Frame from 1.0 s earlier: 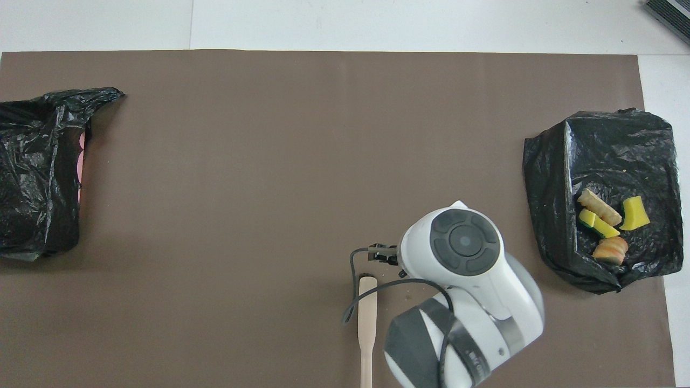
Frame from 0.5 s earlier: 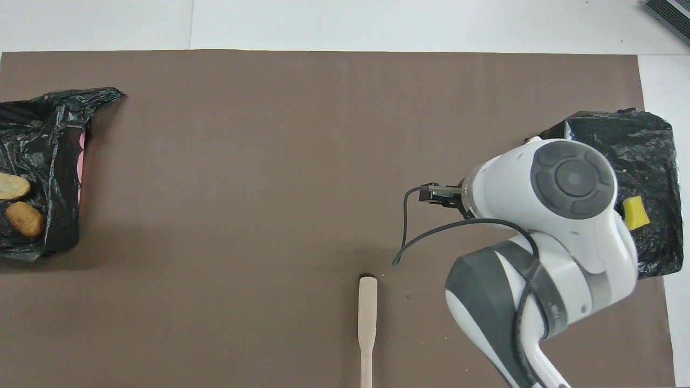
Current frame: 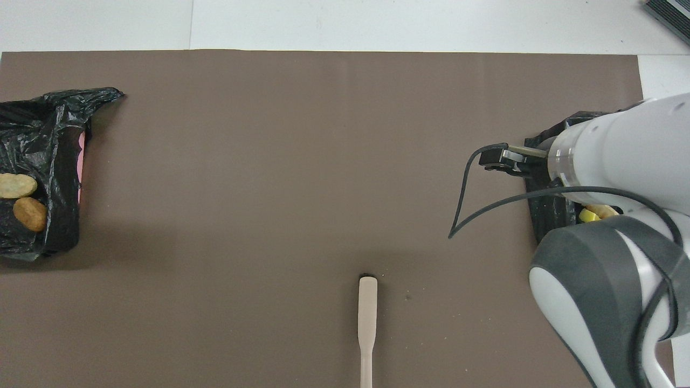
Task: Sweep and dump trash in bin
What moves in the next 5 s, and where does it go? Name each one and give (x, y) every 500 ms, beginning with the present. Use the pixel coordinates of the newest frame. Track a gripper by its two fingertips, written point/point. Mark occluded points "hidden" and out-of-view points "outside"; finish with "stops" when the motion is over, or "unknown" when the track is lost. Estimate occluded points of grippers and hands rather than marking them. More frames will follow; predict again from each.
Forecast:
pale pink dustpan: hidden hidden hidden hidden (69, 130) (127, 120) (217, 118) (268, 124) (324, 137) (337, 141) (354, 146)
robot's left gripper: outside outside outside outside outside (69, 161)/(60, 145) (199, 170)/(186, 161) (289, 190)/(276, 185) (325, 189)/(311, 187) (354, 192)/(340, 191) (356, 194)/(343, 193)
robot's right gripper: (543, 178)/(490, 163) (612, 175)/(552, 161) outside/(633, 179) outside/(638, 198) outside/(640, 208) outside/(645, 208) outside/(639, 208) outside/(645, 209) outside/(642, 209) outside/(635, 208) outside/(629, 208)

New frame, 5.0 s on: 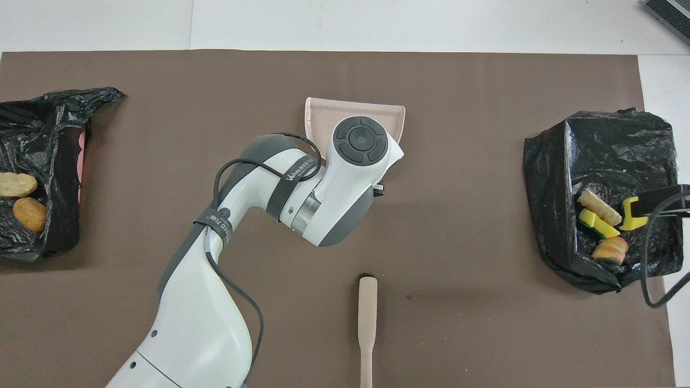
robot's left gripper: (356, 194)/(343, 193) (356, 195)/(342, 194) (366, 191)/(334, 189) (352, 173)/(308, 171) (258, 164)/(206, 157) (136, 169)/(76, 159) (76, 194)/(9, 180) (50, 193)/outside (27, 197)/outside (33, 196)/outside (35, 194)/outside

